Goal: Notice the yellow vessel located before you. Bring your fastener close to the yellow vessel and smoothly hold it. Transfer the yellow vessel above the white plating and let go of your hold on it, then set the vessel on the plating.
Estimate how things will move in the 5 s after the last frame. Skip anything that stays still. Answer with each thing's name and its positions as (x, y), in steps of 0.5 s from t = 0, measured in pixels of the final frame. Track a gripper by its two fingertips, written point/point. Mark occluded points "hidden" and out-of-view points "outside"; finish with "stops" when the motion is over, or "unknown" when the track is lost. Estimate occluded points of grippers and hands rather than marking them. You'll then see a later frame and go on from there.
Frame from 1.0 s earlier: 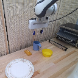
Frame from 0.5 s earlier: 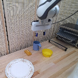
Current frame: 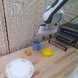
yellow bowl: (47, 53) (47, 53) (47, 53) (47, 53) (47, 53) (48, 50) (48, 42) (45, 37) (39, 35) (32, 42) (24, 51)
gripper: (51, 38)/(44, 38) (53, 42)/(47, 43) (56, 48)/(50, 49) (56, 52)/(50, 53) (55, 52)/(51, 53) (53, 50)/(52, 50) (53, 41)/(53, 41) (51, 35)/(51, 35) (45, 34)/(45, 34) (37, 37)/(37, 37) (29, 48)/(28, 48)

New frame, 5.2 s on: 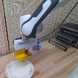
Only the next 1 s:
yellow bowl: (21, 55) (20, 63) (20, 67)
gripper: (27, 52)/(27, 52) (27, 61)/(26, 61) (26, 67)/(26, 67)

